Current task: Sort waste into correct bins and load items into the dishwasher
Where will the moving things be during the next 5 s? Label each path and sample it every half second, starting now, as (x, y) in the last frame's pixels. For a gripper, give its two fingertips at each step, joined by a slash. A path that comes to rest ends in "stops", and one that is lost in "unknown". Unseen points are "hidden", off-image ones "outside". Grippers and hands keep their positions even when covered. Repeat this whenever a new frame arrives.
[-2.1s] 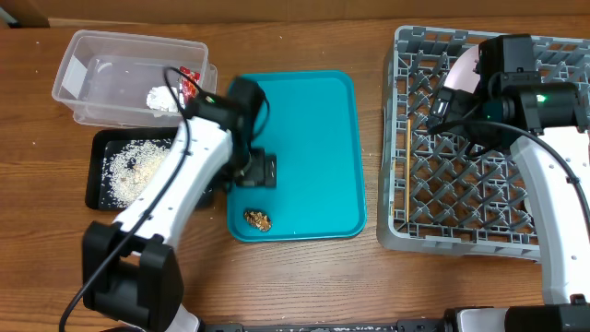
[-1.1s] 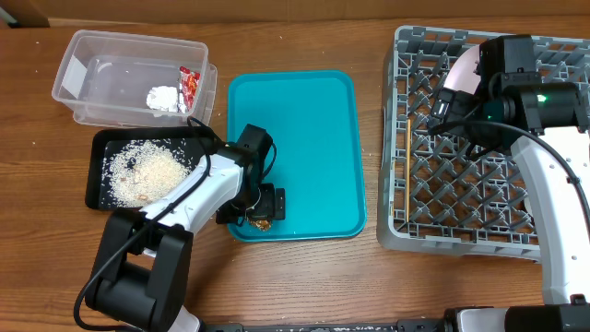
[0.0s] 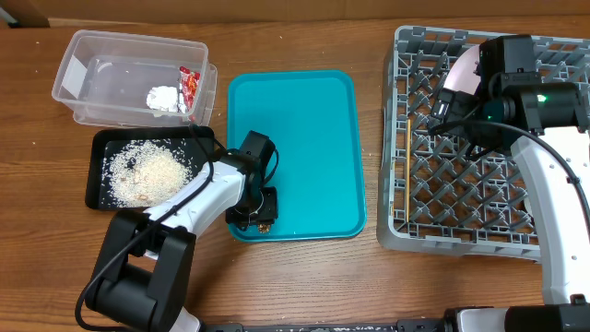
brown food scrap: (260, 222) (225, 198) (174, 166) (153, 169) (159, 179) (160, 179) (160, 179) hidden hidden hidden (160, 179)
robot's left gripper: (256, 223)/(269, 222) (238, 192)/(251, 189) (161, 167)/(172, 161) (149, 170)/(161, 161) (154, 181)/(167, 171) (149, 190)/(173, 172) (156, 131)/(187, 117) (189, 192)/(233, 187) (182, 225)/(229, 218) (169, 203)/(222, 206) (155, 217)/(209, 213)
robot's right gripper: (433, 122)/(483, 136) (433, 122)/(483, 137) (433, 122)/(483, 137) (433, 123)/(483, 137) (433, 124)/(483, 138) (433, 124)/(483, 138) (404, 79)/(445, 94) (411, 133)/(458, 142) (411, 163)/(459, 174) (453, 152)/(507, 162) (456, 192)/(510, 204)

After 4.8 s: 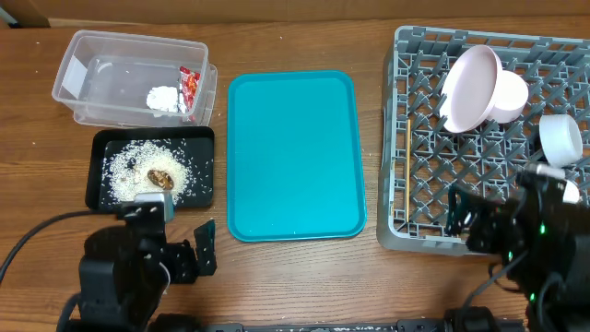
robot's left gripper: (158, 227)/(212, 224) (155, 224)/(209, 220) (156, 227)/(210, 223) (156, 227)/(210, 223) (155, 228)/(209, 223) (155, 228)/(209, 223) (155, 228)/(209, 223) (155, 228)/(209, 223) (155, 228)/(209, 223) (162, 221)/(213, 218) (173, 200)/(219, 199)
robot's right gripper: (453, 187)/(507, 198) (455, 193)/(509, 205) (455, 193)/(509, 205) (451, 185)/(503, 197) (450, 176)/(498, 182) (444, 173)/(489, 178) (439, 181)/(483, 188) stops

